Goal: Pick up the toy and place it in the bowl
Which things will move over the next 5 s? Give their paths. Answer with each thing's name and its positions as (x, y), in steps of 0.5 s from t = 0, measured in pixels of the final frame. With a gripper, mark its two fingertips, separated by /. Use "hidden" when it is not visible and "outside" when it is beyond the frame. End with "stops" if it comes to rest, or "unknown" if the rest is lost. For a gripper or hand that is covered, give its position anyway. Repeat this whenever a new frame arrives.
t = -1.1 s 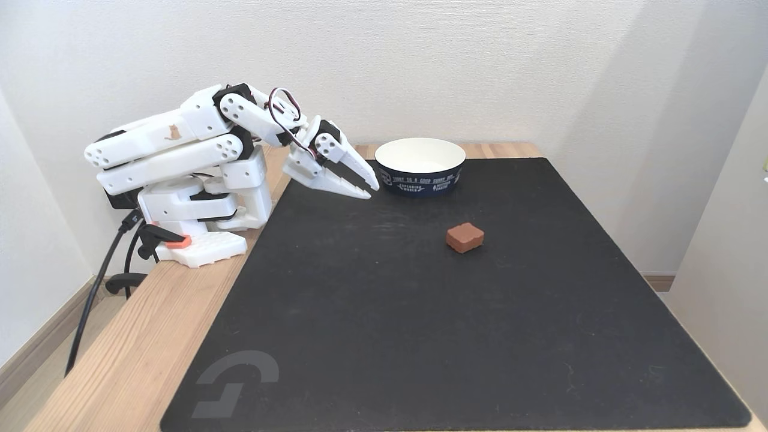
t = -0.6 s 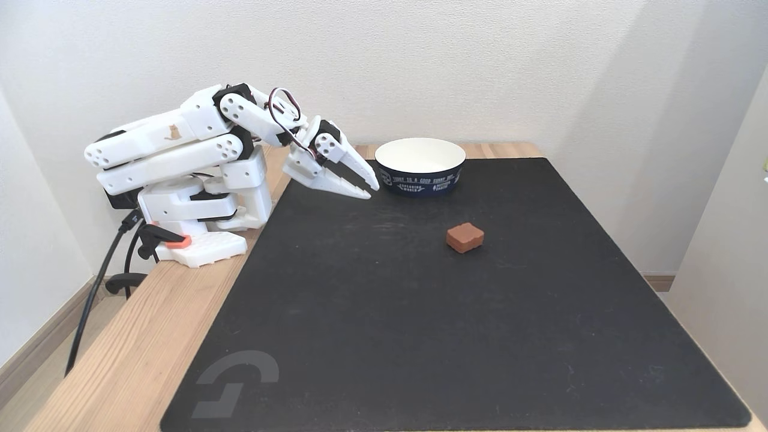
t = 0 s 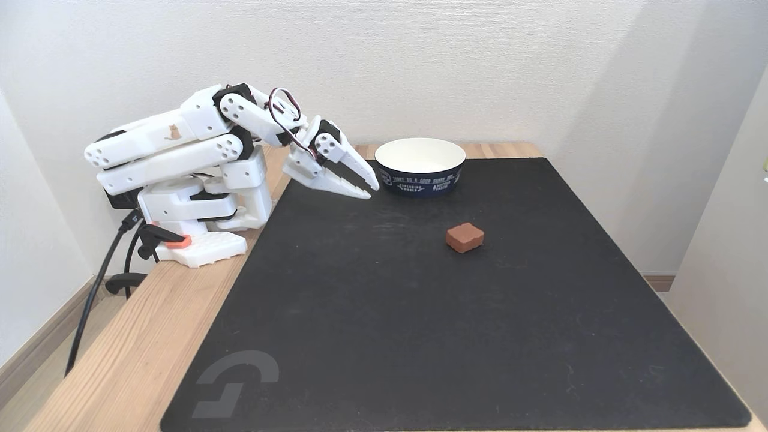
brown toy block: (464, 238) (464, 238) (464, 238) (464, 238) (465, 238) (469, 235) (470, 233) (458, 217) (435, 175) (420, 145) (433, 160)
white robot gripper: (368, 197)/(377, 188) (368, 197)/(382, 181) (369, 197)/(405, 152) (382, 205)/(433, 162) (432, 239)/(487, 207) (452, 248)/(505, 223) (451, 245)/(497, 228) (442, 228)/(476, 213) (422, 185)/(452, 165) (403, 156)/(429, 132) (390, 179)/(405, 163)

